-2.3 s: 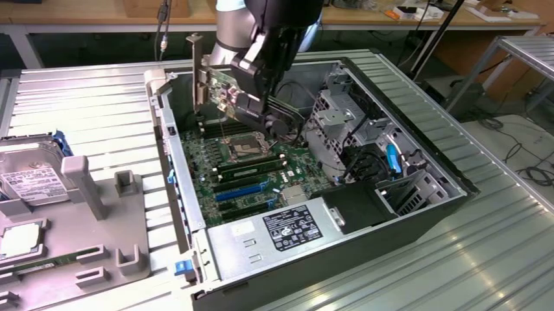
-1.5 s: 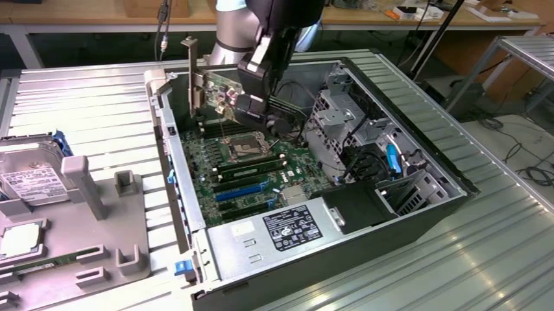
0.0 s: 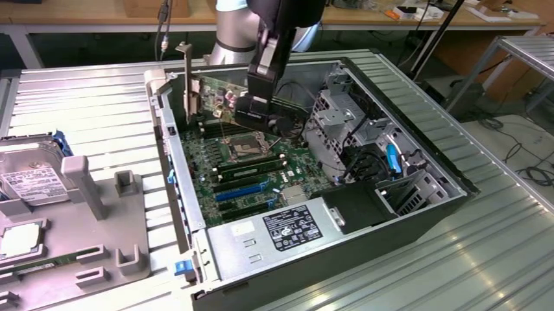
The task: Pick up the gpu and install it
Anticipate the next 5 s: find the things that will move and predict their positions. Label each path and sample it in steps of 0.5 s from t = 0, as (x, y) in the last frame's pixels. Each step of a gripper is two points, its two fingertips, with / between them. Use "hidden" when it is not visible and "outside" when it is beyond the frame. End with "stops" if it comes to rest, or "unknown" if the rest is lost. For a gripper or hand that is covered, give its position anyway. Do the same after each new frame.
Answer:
graphics card with black fan: (244, 105) (244, 106) (244, 107) (244, 108) (244, 109) (245, 110) (246, 112) (247, 114) stops

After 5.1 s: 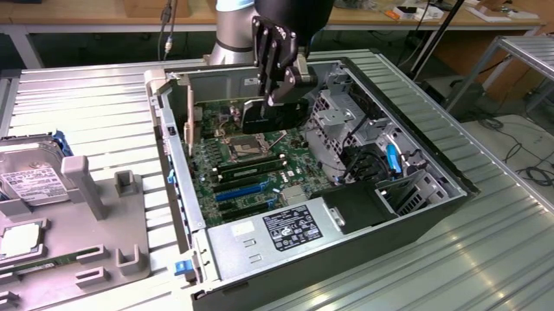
graphics card with black fan: (248, 117) (249, 121) (249, 124) (250, 127) (250, 131) (251, 134) (253, 138) (254, 141) stops
gripper: (263, 105)/(267, 113) (264, 108)/(268, 116) (264, 111)/(268, 120) (264, 114)/(268, 123) (264, 119)/(268, 127) (265, 122)/(269, 131) (266, 126)/(270, 134) (268, 129)/(272, 137) stops

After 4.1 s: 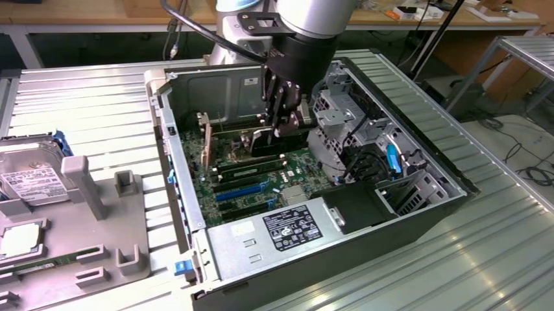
graphics card with black fan: (255, 144) (255, 144) (255, 144) (254, 147) (252, 152) (250, 155) (248, 158) (247, 162) (245, 165) (243, 167) (241, 170)
gripper: (269, 132)/(273, 140) (269, 132)/(273, 140) (269, 132)/(273, 140) (269, 134)/(273, 142) (266, 140)/(270, 148) (264, 144)/(267, 152) (262, 147)/(266, 155) (260, 150)/(264, 159) (259, 153)/(263, 161) (258, 157)/(261, 165) (256, 161)/(259, 169)

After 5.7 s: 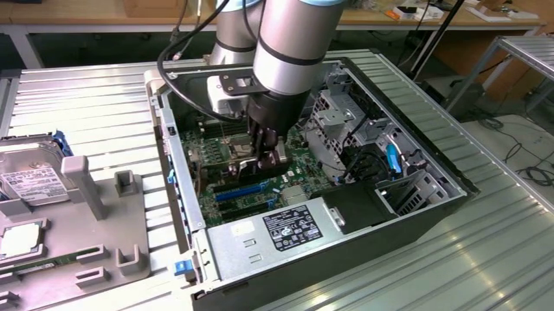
graphics card with black fan: (241, 170) (240, 173) (238, 175) (236, 176) (235, 176) stops
gripper: (255, 161)/(258, 169) (254, 163)/(257, 171) (253, 165)/(256, 173) (250, 166)/(253, 174) (248, 166)/(251, 174) (247, 167)/(250, 174) (247, 167)/(250, 175) stops

